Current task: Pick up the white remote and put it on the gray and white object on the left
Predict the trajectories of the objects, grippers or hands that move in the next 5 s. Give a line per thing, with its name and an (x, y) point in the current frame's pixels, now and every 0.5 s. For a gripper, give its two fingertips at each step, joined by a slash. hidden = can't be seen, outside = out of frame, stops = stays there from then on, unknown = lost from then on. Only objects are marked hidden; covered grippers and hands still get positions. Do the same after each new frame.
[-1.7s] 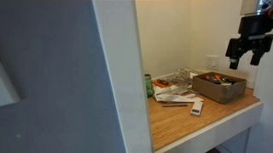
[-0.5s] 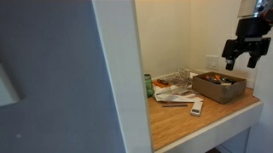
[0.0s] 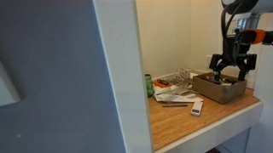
gripper: (240, 81)/(218, 81) (231, 90)/(208, 89) (227, 91)/(205, 91) (220, 95)/(200, 94) (213, 102)/(194, 101) (209, 105)/(191, 104) (208, 107)/(191, 107) (203, 108)/(194, 108) (204, 107)/(194, 107) (206, 107)/(189, 107) (205, 108)/(188, 107)

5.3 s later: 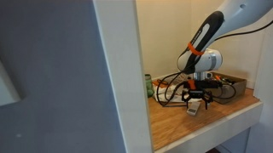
white remote: (194, 108) (194, 108) (194, 108) (190, 104) (185, 98) (178, 95) (172, 96) (169, 97) hidden hidden hidden
gripper: (206, 109)/(189, 108) (205, 110)/(188, 109) (198, 110)/(188, 109) (201, 111)/(192, 110) (195, 99)/(186, 101) (178, 94)/(169, 97) (177, 94)/(169, 96) (161, 100)/(154, 103) (148, 106)/(141, 108) (139, 113)/(132, 113) (136, 119)/(129, 119)

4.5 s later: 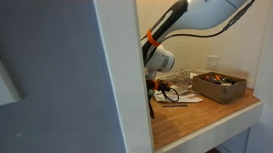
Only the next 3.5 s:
gripper: (139, 112)/(133, 112) (136, 118)/(129, 118) (133, 121)/(126, 120) (137, 121)/(124, 121) (137, 113)/(123, 112) (156, 106)/(142, 107) (182, 91)/(169, 98) (193, 76)/(181, 86)

